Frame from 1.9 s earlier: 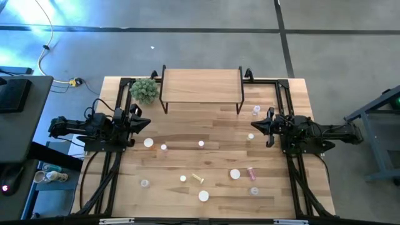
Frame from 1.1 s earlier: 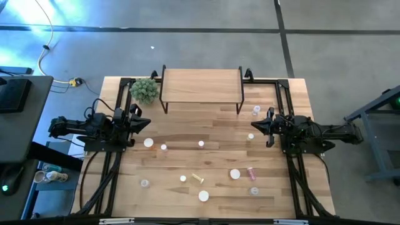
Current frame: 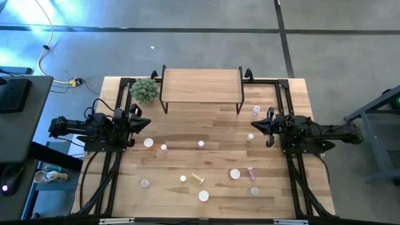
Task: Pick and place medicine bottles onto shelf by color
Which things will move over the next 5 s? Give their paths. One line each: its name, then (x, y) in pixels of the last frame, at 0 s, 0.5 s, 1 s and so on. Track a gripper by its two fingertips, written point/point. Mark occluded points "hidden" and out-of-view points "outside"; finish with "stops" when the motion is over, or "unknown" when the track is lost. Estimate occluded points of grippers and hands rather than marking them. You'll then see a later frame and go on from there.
small yellow bottle: (249, 139) (249, 139) (249, 139) (249, 139) (249, 139) (249, 139) (249, 139) (249, 139) hidden (229, 149) (230, 149)
robot's right gripper: (250, 123)/(250, 123) (251, 123)/(251, 123) (253, 121)/(253, 120) (264, 108)/(265, 104) (256, 118)/(259, 117) (254, 125)/(258, 124) (252, 130)/(256, 128) (249, 134)/(254, 132) (248, 136)/(252, 134) (248, 137)/(252, 134) (236, 137)/(239, 133)

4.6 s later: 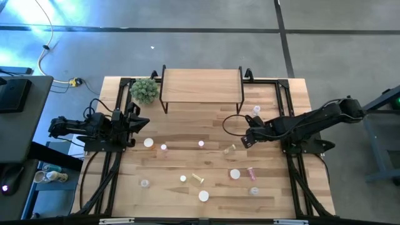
robot's right gripper: (247, 137)/(252, 134) (234, 137)/(237, 133) (230, 134)/(235, 128) (230, 145)/(231, 137) (226, 154)/(226, 145) (232, 170)/(229, 158) (238, 174)/(236, 161) (236, 177)/(234, 164) (235, 181)/(233, 169) (235, 180)/(233, 170) (229, 178)/(228, 169)

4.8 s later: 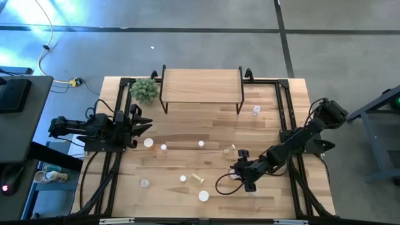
orange bottle with white cap: (234, 174) (218, 157) (207, 108) (222, 68) (234, 61) (232, 67) (227, 59) (227, 66) (228, 73) (228, 75) (229, 77)
robot's right gripper: (234, 179)/(233, 170) (214, 164)/(214, 154) (204, 105)/(209, 96) (219, 63)/(226, 56) (230, 60)/(238, 57) (229, 71)/(236, 68) (224, 54)/(231, 52) (223, 67)/(229, 64) (225, 74)/(232, 71) stops

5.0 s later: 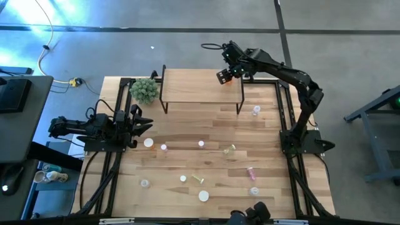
robot's left gripper: (153, 121)/(152, 125) (153, 121)/(152, 125) (153, 121)/(152, 125) (153, 122)/(153, 125) (153, 122)/(153, 126) (154, 121)/(153, 127) (154, 119)/(153, 127) (150, 115)/(150, 123) (156, 114)/(156, 122) (165, 130)/(164, 137) (165, 132)/(163, 139)
robot's right gripper: (225, 77)/(232, 74) (224, 77)/(233, 73) (228, 76)/(236, 71) (225, 105)/(229, 95) (228, 125)/(231, 115) (225, 131)/(227, 120) (225, 136)/(225, 124) (228, 140)/(228, 128) (229, 144)/(228, 132) stops

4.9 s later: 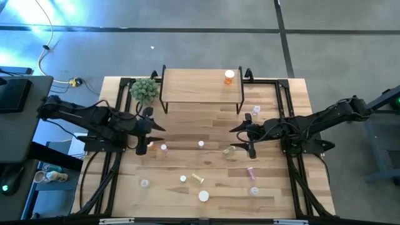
robot's left gripper: (165, 131)/(164, 139) (163, 137)/(162, 144) (163, 141)/(163, 148) (163, 140)/(165, 146) (163, 143)/(166, 148) (162, 145)/(166, 149) (162, 146)/(165, 150) (163, 146)/(165, 150) (174, 131)/(176, 135) (177, 85)/(180, 88) (170, 63)/(174, 66)

